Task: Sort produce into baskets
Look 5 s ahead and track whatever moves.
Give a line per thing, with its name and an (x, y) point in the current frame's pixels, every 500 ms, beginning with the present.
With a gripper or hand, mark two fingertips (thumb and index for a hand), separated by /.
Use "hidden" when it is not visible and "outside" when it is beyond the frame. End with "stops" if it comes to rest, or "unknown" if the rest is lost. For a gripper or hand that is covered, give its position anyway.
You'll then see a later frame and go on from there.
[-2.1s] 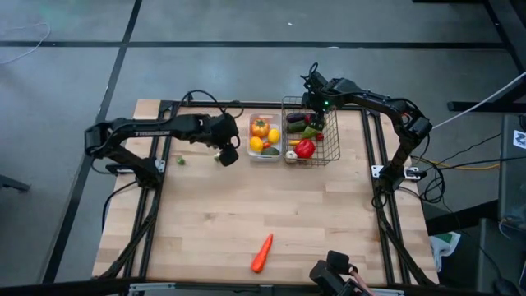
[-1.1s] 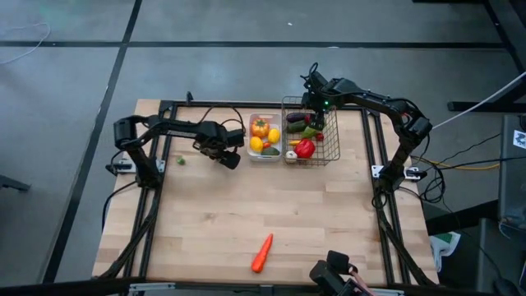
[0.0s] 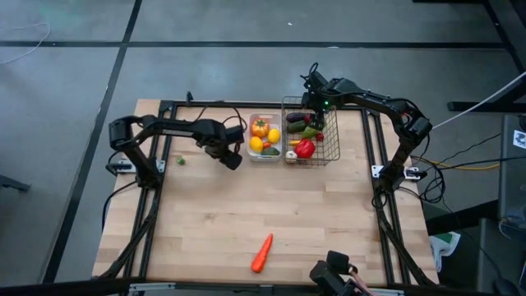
robot's left gripper: (219, 157)/(224, 161) (238, 144)/(243, 148) (260, 134)/(263, 139) (265, 150)/(267, 155) (266, 157)/(268, 163) stops
robot's right gripper: (313, 118)/(317, 107) (312, 119)/(315, 108) (295, 132)/(295, 119) (277, 145)/(274, 131) (274, 158)/(270, 148) (273, 160)/(270, 152) (273, 160)/(270, 152) (273, 161)/(270, 153) stops

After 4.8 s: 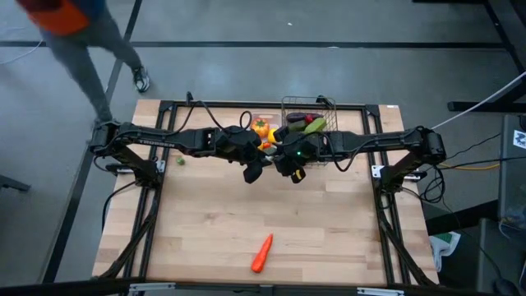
small pale green vegetable: (270, 158) (269, 157) hidden hidden (293, 118) (293, 123) (293, 125) (293, 125) (293, 126) stops
robot's left gripper: (269, 157)/(271, 163) (268, 153)/(271, 162) (262, 137)/(266, 146) (230, 144)/(236, 153) (213, 147)/(219, 155) (200, 150)/(208, 157) (182, 160)/(191, 166) (174, 161)/(184, 167) (177, 160)/(187, 165) (173, 161)/(183, 165) (169, 162)/(179, 166)
robot's right gripper: (272, 158)/(271, 156) (272, 157)/(272, 155) (305, 132)/(304, 130) (310, 125)/(310, 123) (309, 129)/(310, 127) (312, 130)/(312, 123) (311, 130)/(312, 122) (311, 130)/(312, 122) (309, 129)/(310, 121) stops

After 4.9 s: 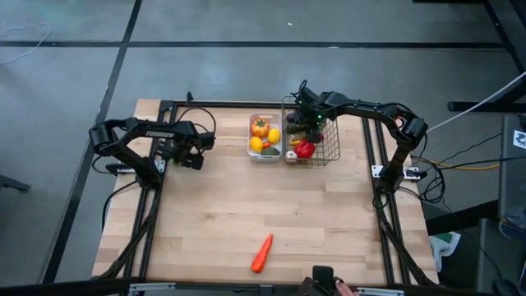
green brussels sprout: hidden hidden hidden hidden hidden hidden hidden (269, 127) (293, 147) hidden hidden
human hand: (334, 291)/(337, 281) (334, 291)/(337, 281) (334, 291)/(337, 281) (334, 291)/(337, 281) (334, 291)/(337, 281) (334, 291)/(337, 281) (337, 289)/(340, 280) (343, 285)/(348, 276) stops
robot's left gripper: (171, 161)/(181, 165) (169, 162)/(179, 166) (173, 162)/(178, 164) (175, 162)/(177, 163) (179, 161)/(179, 161) (200, 153)/(200, 153) (230, 142)/(230, 142) (270, 134)/(270, 134) (297, 153)/(297, 153) (299, 153)/(301, 154) (298, 144)/(301, 148)
robot's right gripper: (307, 130)/(308, 122) (307, 130)/(308, 122) (307, 130)/(308, 122) (307, 130)/(308, 122) (307, 130)/(308, 122) (307, 130)/(308, 122) (308, 129)/(309, 121) (316, 120)/(317, 112) (315, 121)/(316, 113) (315, 121)/(316, 113) (318, 115)/(319, 107)

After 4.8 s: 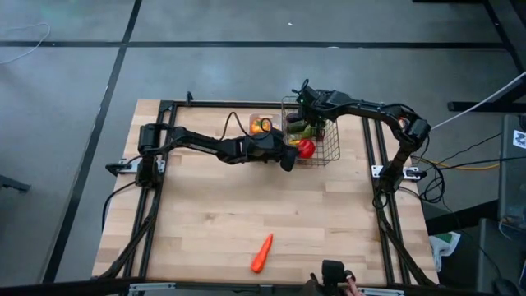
orange carrot: (262, 254) (262, 254) (262, 254) (262, 254) (262, 254) (262, 254) (262, 254) (261, 254) (260, 249) (259, 220) (281, 169)
robot's left gripper: (298, 150)/(301, 152) (293, 132)/(296, 136) (263, 110)/(265, 114) (217, 126)/(217, 127) (199, 149)/(199, 149) (205, 159)/(205, 159) (208, 163)/(208, 163) stops
robot's right gripper: (316, 120)/(317, 112) (319, 121)/(321, 112) (304, 173)/(301, 164) (286, 209)/(280, 200) (274, 235)/(267, 227) (273, 242)/(266, 235) (272, 246)/(265, 239) (272, 246)/(265, 239) (270, 244)/(267, 242) (265, 228)/(263, 224) (291, 162)/(291, 158)

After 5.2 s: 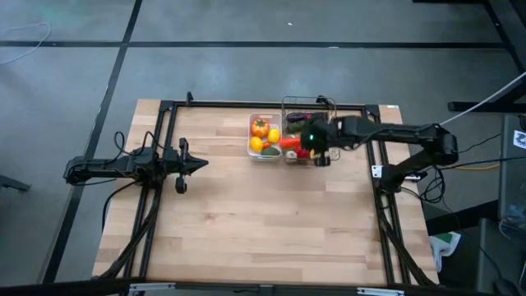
orange carrot: (297, 142) (307, 118) (305, 125) (305, 127) (305, 132) (305, 139) stops
robot's right gripper: (309, 143)/(309, 139) (321, 122)/(322, 119) (318, 128)/(319, 124) (318, 129)/(319, 125) (318, 131)/(320, 123) (319, 131)/(322, 122) (339, 133)/(342, 124) (340, 139)/(341, 131) (335, 148)/(336, 147) (330, 154)/(330, 154) (331, 155)/(331, 155)

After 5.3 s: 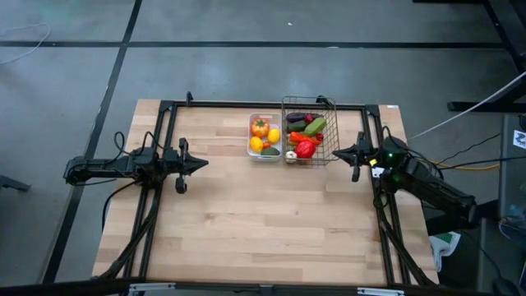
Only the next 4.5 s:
robot's right gripper: (333, 153)/(333, 152) (332, 153)/(332, 153) (332, 153)/(332, 153) (332, 156)/(332, 155) (332, 159)/(332, 159) (332, 156)/(332, 156) (332, 155)/(332, 155) (331, 158)/(331, 158) (332, 167)/(332, 167) (332, 167)/(332, 167)

